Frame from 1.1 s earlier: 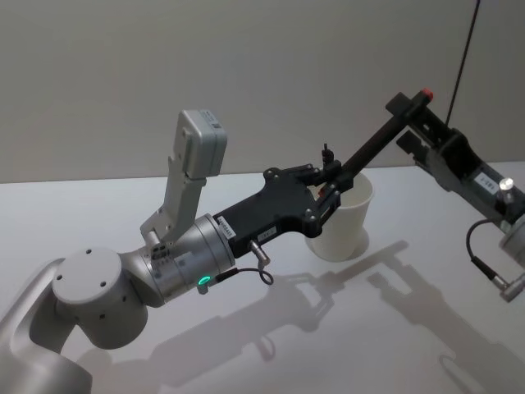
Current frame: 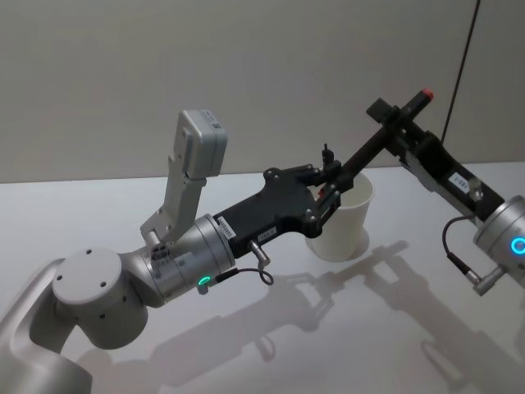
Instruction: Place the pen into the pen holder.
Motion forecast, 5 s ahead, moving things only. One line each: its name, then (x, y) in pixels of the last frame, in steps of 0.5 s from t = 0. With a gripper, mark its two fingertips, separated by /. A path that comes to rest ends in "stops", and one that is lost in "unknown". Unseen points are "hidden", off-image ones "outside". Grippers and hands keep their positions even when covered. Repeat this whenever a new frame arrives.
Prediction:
black pen with red ends: (375, 144) (375, 144) (375, 145) (376, 146) (377, 147) (378, 148) (383, 144) (392, 137) (400, 126) (391, 123) (372, 135)
robot's left gripper: (340, 171)/(348, 179) (340, 171)/(348, 179) (340, 171)/(348, 179) (340, 171)/(348, 179) (340, 171)/(348, 179) (334, 161)/(361, 186) (326, 155)/(368, 195) stops
robot's right gripper: (375, 104)/(392, 136) (373, 106)/(392, 137) (375, 112)/(388, 132) (381, 121)/(386, 127) (382, 121)/(386, 127) (382, 121)/(386, 127) (382, 120)/(387, 126) (392, 112)/(399, 116) (398, 102)/(407, 103) (383, 102)/(394, 100) (361, 117)/(373, 112)

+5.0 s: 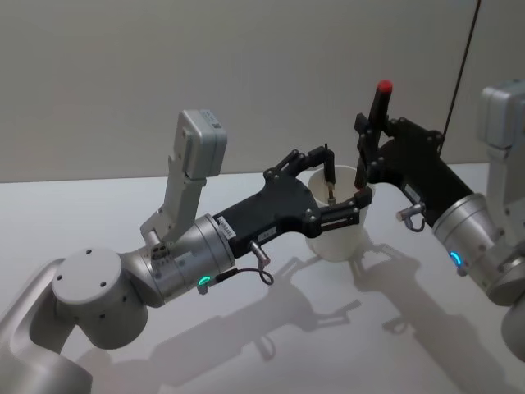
black pen with red ends: (372, 135) (365, 146) (356, 169) (338, 200) (330, 209) stops
robot's left gripper: (326, 155)/(368, 195) (326, 155)/(368, 195) (326, 155)/(368, 195) (326, 155)/(368, 195) (326, 155)/(368, 195) (326, 155)/(368, 195) (324, 155)/(367, 194) (297, 152)/(343, 187) (264, 147)/(312, 178) (231, 141)/(283, 169) (218, 138)/(271, 165)
robot's right gripper: (361, 117)/(373, 112) (351, 130)/(362, 124) (345, 135)/(358, 129) (330, 142)/(367, 123) (324, 146)/(376, 120) (343, 130)/(398, 107) (360, 127)/(417, 105) (390, 164)/(446, 146) (403, 182)/(459, 164) stops

